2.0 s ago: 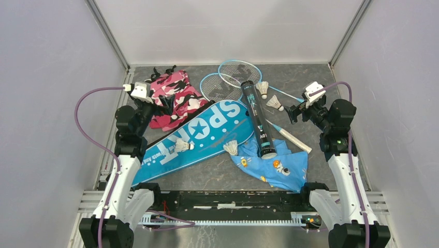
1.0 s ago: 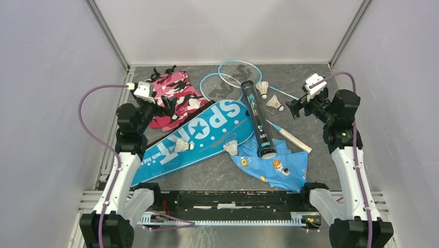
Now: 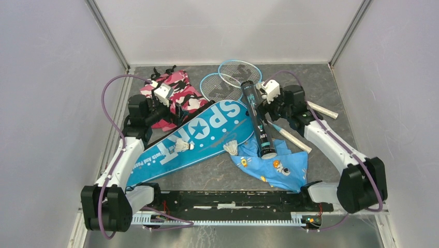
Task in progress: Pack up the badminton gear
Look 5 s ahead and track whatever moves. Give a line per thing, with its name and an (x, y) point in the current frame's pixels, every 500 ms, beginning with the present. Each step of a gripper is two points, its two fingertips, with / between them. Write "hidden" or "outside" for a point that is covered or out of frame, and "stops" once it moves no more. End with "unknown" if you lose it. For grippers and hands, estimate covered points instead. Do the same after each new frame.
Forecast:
black shuttlecock tube: (258, 119) (258, 119) (258, 119) (258, 119) (260, 120) (260, 119) (261, 113) (259, 102) (258, 102) (258, 116) (256, 125)
clear plastic tube lid: (247, 84) (247, 84) (247, 84) (247, 84) (249, 84) (249, 83) (244, 76) (236, 66) (228, 76) (219, 100) (215, 115)
robot's left gripper: (173, 102)/(188, 111) (174, 103)/(189, 112) (174, 103)/(189, 113) (175, 104)/(190, 114) (176, 104)/(190, 114) (176, 104)/(190, 114) (176, 104)/(190, 114) (175, 96)/(189, 107) (178, 93)/(191, 105) (194, 99)/(203, 116) (205, 111)/(208, 126)
robot's right gripper: (257, 116)/(271, 103) (247, 113)/(262, 103) (247, 111)/(262, 103) (249, 113)/(263, 106) (251, 114)/(264, 106) (251, 115)/(264, 108) (250, 109)/(262, 102) (252, 101)/(262, 90) (252, 105)/(258, 91) (251, 124)/(252, 110) (250, 134)/(250, 120)

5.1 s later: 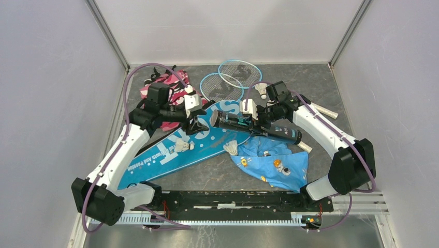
black shuttlecock tube: (256, 127) (256, 129) (257, 130) (258, 128) (264, 120) (269, 107) (273, 105) (273, 110) (271, 111) stops
clear plastic tube lid: (214, 118) (215, 119) (215, 122) (214, 127) (216, 134) (220, 143) hidden hidden (215, 171) stops
robot's left gripper: (207, 114)/(209, 129) (215, 124)/(215, 132) (215, 132)/(215, 132) (214, 138)/(214, 138) (211, 138)/(211, 138) (211, 160)/(211, 160) (212, 176)/(212, 176) (216, 165)/(212, 177) (218, 141)/(219, 156) (227, 140)/(227, 151) (231, 149)/(230, 155)
robot's right gripper: (250, 135)/(249, 120) (249, 137)/(248, 122) (251, 138)/(249, 123) (256, 135)/(254, 120) (258, 127)/(260, 112) (261, 108)/(268, 94) (265, 109)/(273, 95) (264, 112)/(271, 99) (262, 113)/(269, 100) (262, 117)/(269, 103) (263, 118)/(270, 104)

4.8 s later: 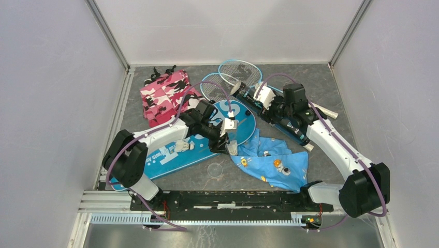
black shuttlecock tube: (270, 114) (271, 114) (272, 115) (272, 115) (270, 121) (266, 125) (262, 126) stops
white shuttlecock: (231, 147) (232, 147) (228, 142) (208, 120) (205, 104) (215, 107) (221, 109) (224, 110) hidden hidden hidden
robot's left gripper: (230, 144)/(229, 153) (231, 151)/(230, 153) (230, 149)/(230, 149) (210, 128)/(210, 128) (202, 107)/(202, 107) (213, 106)/(213, 106) (217, 113)/(217, 113) (223, 117)/(223, 119) (225, 118)/(226, 126) (231, 124)/(231, 136) (226, 119)/(227, 137)
robot's right gripper: (262, 117)/(269, 104) (263, 118)/(270, 104) (263, 118)/(269, 105) (265, 118)/(271, 104) (263, 126)/(266, 111) (258, 133)/(259, 118) (256, 133)/(257, 119) stops

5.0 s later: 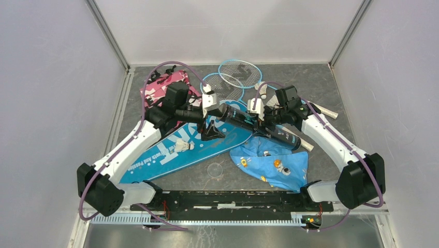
white shuttlecock: (183, 145) (183, 145) (183, 145) (183, 145) (183, 145) (187, 142) (192, 126) (206, 116) (215, 121) (220, 122) hidden
robot's left gripper: (223, 117)/(225, 135) (208, 108)/(214, 127) (182, 119)/(193, 134) (173, 138)/(183, 145) (179, 145)/(183, 147) (186, 142)/(186, 142) (191, 126)/(191, 126) (203, 120)/(203, 120) (213, 126)/(213, 126) (220, 128)/(221, 132) (221, 129)/(222, 137)

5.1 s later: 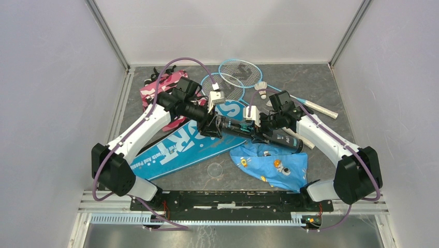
black shuttlecock tube: (259, 134) (258, 134) (259, 133) (258, 127) (263, 106) (249, 87) (240, 83) (236, 87) (233, 88) (221, 94) (209, 101)
robot's left gripper: (221, 129)/(222, 137) (223, 128)/(224, 137) (227, 128)/(227, 141) (225, 121)/(225, 137) (212, 85)/(220, 104) (215, 79)/(225, 88) (233, 89)/(238, 95) (241, 92)/(244, 96) (239, 93)/(243, 99) (218, 91)/(224, 98) (204, 103)/(211, 114)
robot's right gripper: (251, 141)/(251, 127) (250, 141)/(250, 127) (249, 139)/(250, 125) (250, 135)/(252, 121) (254, 112)/(259, 98) (245, 87)/(255, 76) (233, 81)/(240, 74) (232, 84)/(236, 79) (233, 86)/(237, 80) (254, 83)/(264, 72) (268, 87)/(282, 76)

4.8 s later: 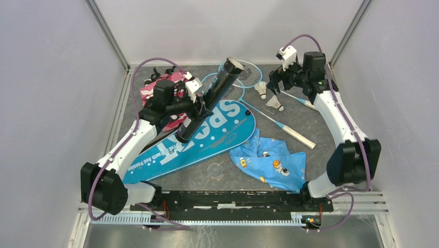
white shuttlecock: (262, 89) (262, 89) (262, 89) (263, 91) (264, 93) (267, 95) (276, 93) (280, 93) (279, 94) (284, 96) (285, 95)
robot's right gripper: (268, 85)/(282, 73) (266, 91)/(277, 79) (259, 90)/(269, 79) (255, 88)/(262, 79) (260, 91)/(263, 84) (266, 90)/(268, 87) (270, 90)/(271, 88) (273, 92)/(276, 88) (271, 96)/(279, 89) (280, 93)/(283, 91) (289, 93)/(289, 93)

